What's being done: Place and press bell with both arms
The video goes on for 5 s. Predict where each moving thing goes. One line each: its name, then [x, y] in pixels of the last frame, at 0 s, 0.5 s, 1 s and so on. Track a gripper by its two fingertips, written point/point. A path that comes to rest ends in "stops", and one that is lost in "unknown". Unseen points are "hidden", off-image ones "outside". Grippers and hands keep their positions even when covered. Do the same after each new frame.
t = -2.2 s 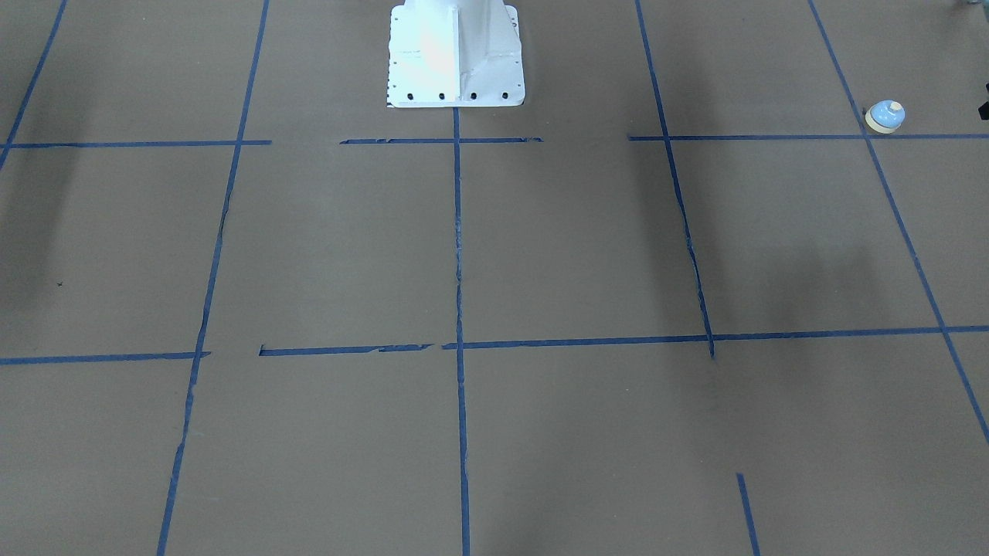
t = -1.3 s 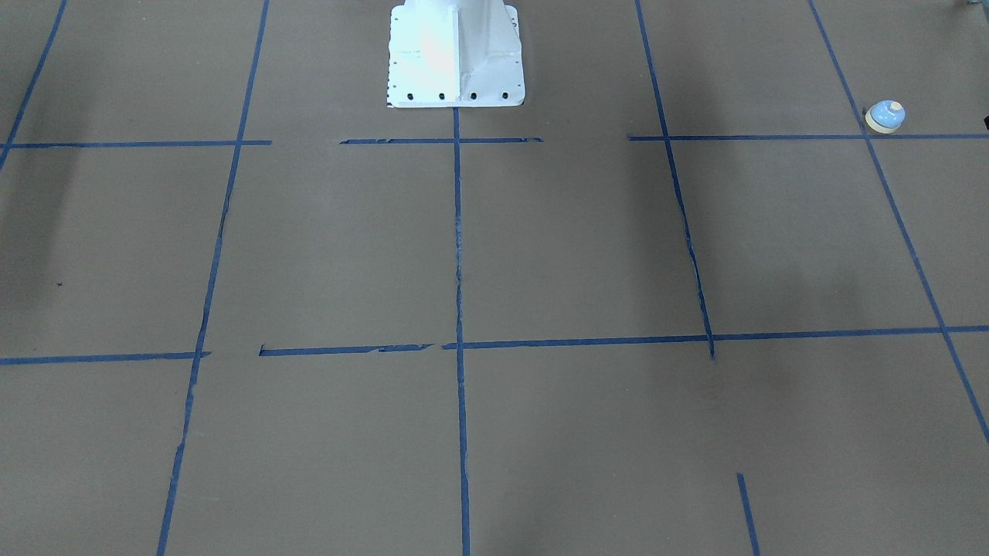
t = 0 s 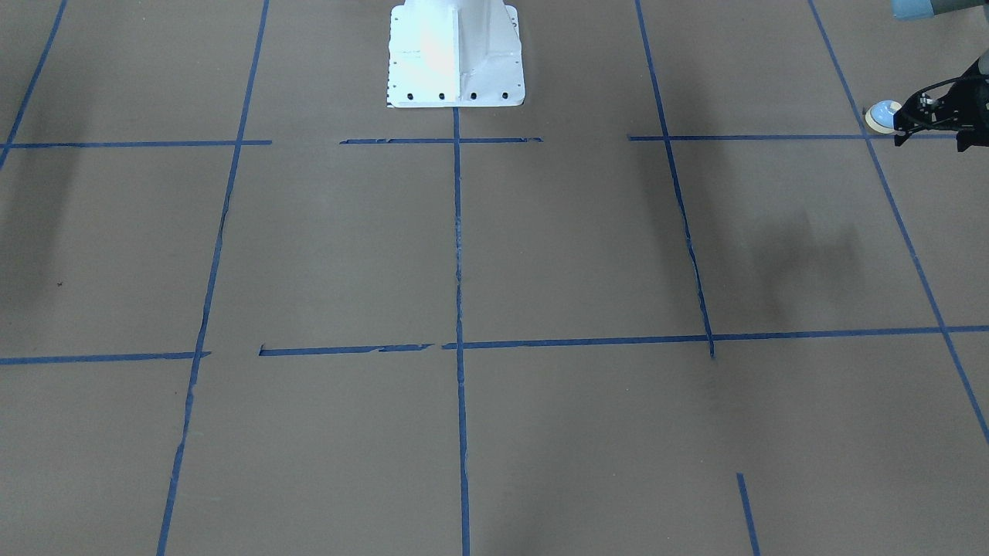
light blue bell: [885, 116] [885, 116] [885, 116] [885, 116] [885, 116] [888, 120] [893, 132] [871, 166] [836, 212] [789, 255] [607, 263]
robot's left gripper: [955, 150]/[898, 145] [936, 128]/[884, 121] [914, 126]/[869, 116] [909, 125]/[867, 113] [906, 124]/[864, 111] [898, 124]/[864, 114] [896, 136]/[866, 126] [912, 158]/[879, 150] [891, 208]/[857, 201] [808, 257]/[771, 253] [613, 258]/[574, 260]

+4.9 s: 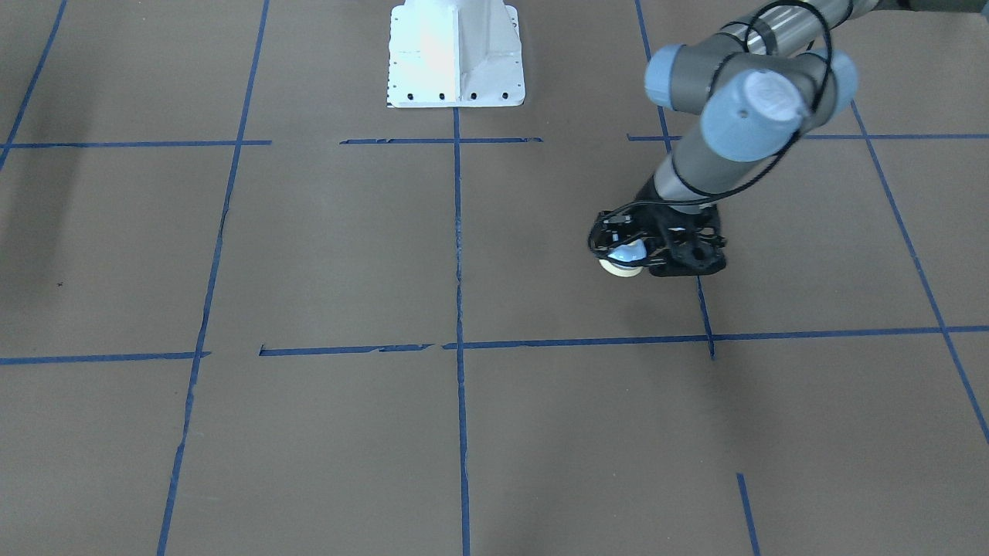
light blue bell: [623, 255] [549, 292] [476, 330] [476, 337] stops
robot's left gripper: [645, 254]/[607, 255] [527, 292]/[489, 299] [488, 317]/[447, 326] [490, 313]/[435, 324] [509, 309]/[451, 322] [620, 287]/[561, 291] [803, 269]/[739, 261] [973, 239]/[904, 228] outside/[987, 192] outside outside/[981, 147]
robot's right gripper: outside outside outside outside outside outside outside [178, 224]/[112, 245] [339, 233]/[275, 244] [454, 287]/[394, 289] [489, 327]/[475, 326]

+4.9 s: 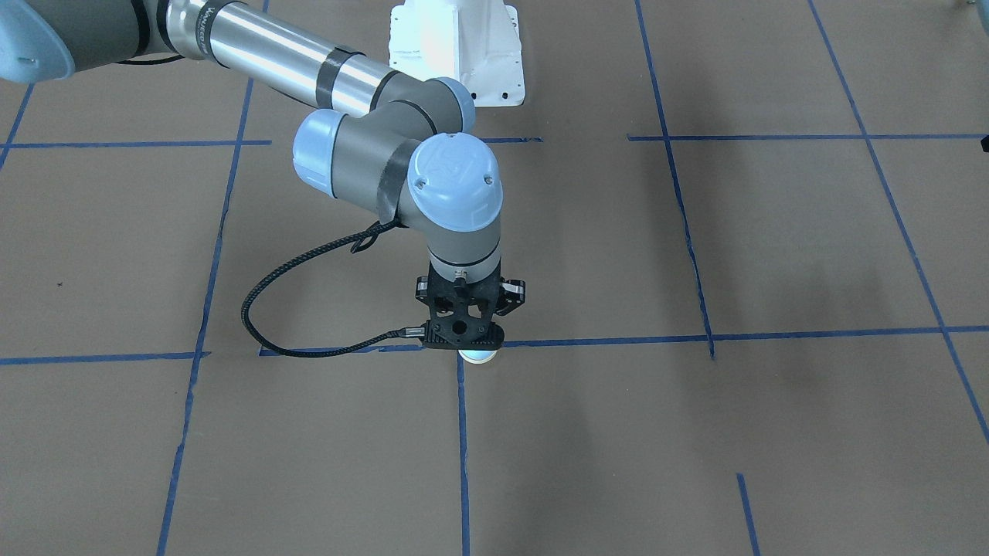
robot's left gripper: outside/[985, 149] outside/[978, 148] outside/[981, 159] outside/[982, 159] outside/[982, 159] outside/[982, 159] outside/[981, 160] outside/[983, 164] outside/[985, 171] outside outside
robot's right gripper: [489, 325]/[464, 324] [493, 330]/[491, 330] [495, 330]/[493, 330] [485, 341]/[485, 341] [478, 344]/[478, 344] [494, 341]/[494, 341] [502, 342]/[485, 342] [392, 357]/[325, 359] [162, 308]/[81, 325] outside outside

